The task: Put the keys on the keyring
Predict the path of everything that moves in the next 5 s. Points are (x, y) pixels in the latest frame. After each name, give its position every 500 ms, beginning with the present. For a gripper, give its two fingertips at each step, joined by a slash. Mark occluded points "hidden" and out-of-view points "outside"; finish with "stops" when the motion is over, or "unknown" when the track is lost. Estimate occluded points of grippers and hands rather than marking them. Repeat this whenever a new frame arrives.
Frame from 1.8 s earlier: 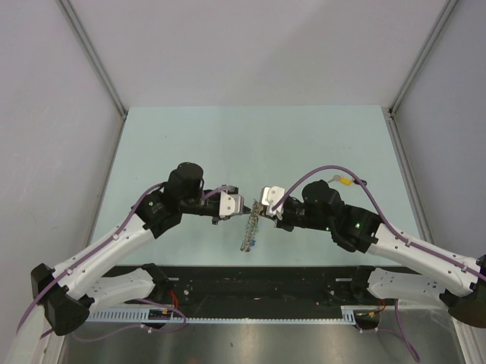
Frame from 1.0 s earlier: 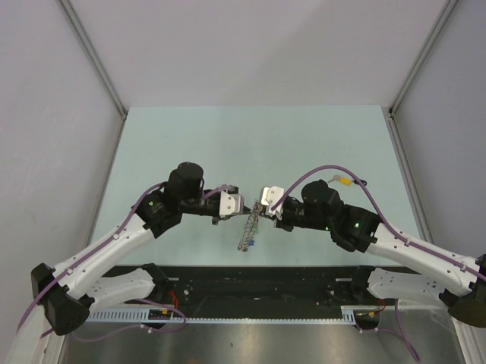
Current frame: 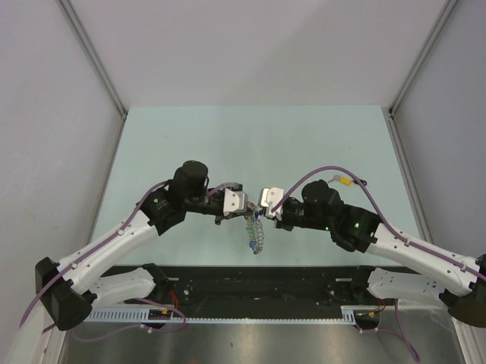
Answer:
large metal keyring disc with tagged keys: (254, 228) (256, 228) (257, 228) (258, 228) (258, 227) (258, 225) (258, 226) (259, 237) (253, 237) (256, 239) (260, 240)
robot's left gripper: (253, 214)/(253, 214) (254, 214)/(254, 214) (256, 213)/(256, 213) (257, 212)/(257, 212) (257, 211)/(257, 211) (257, 207)/(257, 207) (255, 208)/(255, 208) (252, 205)/(253, 212) (252, 203)/(252, 214) (258, 216)/(257, 224) (258, 222)/(258, 222)

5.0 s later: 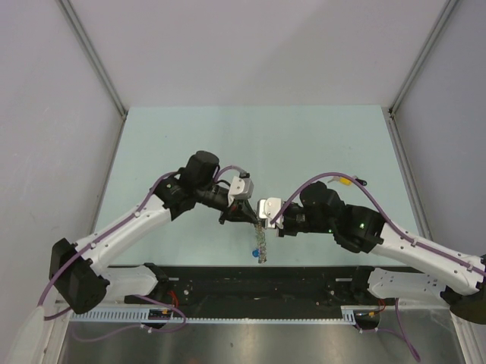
robot's left gripper: (258, 222)/(258, 222) (259, 220)/(259, 220) (259, 213)/(259, 218) (257, 206)/(257, 216) (259, 214)/(258, 223) (259, 221)/(257, 231) (255, 224)/(253, 235) (258, 223)/(257, 234) (260, 232)/(259, 239) (262, 241)/(260, 249) (258, 219)/(258, 228)

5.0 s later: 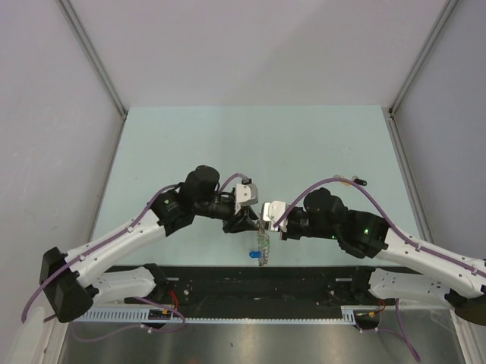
large metal keyring disc with tagged keys: (263, 243) (263, 243) (263, 242) (261, 237) (262, 235) (264, 236) (261, 235) (260, 223) (261, 210) (254, 188) (250, 190)
key with blue tag: (267, 225) (267, 225) (267, 225) (268, 222) (269, 220) (268, 219) (267, 217) (264, 214) (256, 197) (254, 179) (257, 184)
robot's left gripper: (258, 219)/(258, 228) (263, 219)/(262, 228) (265, 226)/(265, 226) (262, 219)/(262, 219) (261, 217)/(261, 217) (260, 215)/(260, 215) (248, 200)/(251, 213) (239, 196)/(243, 212) (214, 180)/(226, 199) (173, 170)/(201, 182) (167, 169)/(196, 180)
robot's right gripper: (267, 222)/(267, 222) (266, 223)/(266, 223) (268, 224)/(268, 224) (269, 220)/(269, 220) (265, 221)/(265, 221) (265, 218)/(265, 218) (267, 218)/(267, 218) (266, 211)/(266, 211) (265, 192)/(265, 192) (252, 167)/(252, 167) (266, 187)/(266, 187)

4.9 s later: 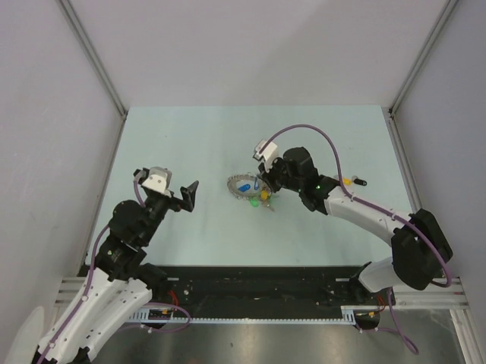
large metal keyring disc with tagged keys: (248, 187) (257, 198) stops
robot's left gripper: (168, 169)/(196, 180) (167, 170)/(196, 180) (167, 170)/(196, 181) (171, 170)/(199, 183) (176, 171)/(203, 184) (177, 171)/(204, 185) (180, 172)/(206, 186) (183, 172)/(208, 187) stops
robot's right gripper: (259, 175)/(259, 175) (281, 203)/(281, 202) (282, 203)/(293, 199) (279, 218)/(287, 215) (274, 218)/(279, 217) (270, 215)/(275, 213) (276, 216)/(276, 216) (278, 224)/(284, 220) (274, 217)/(279, 215) stops

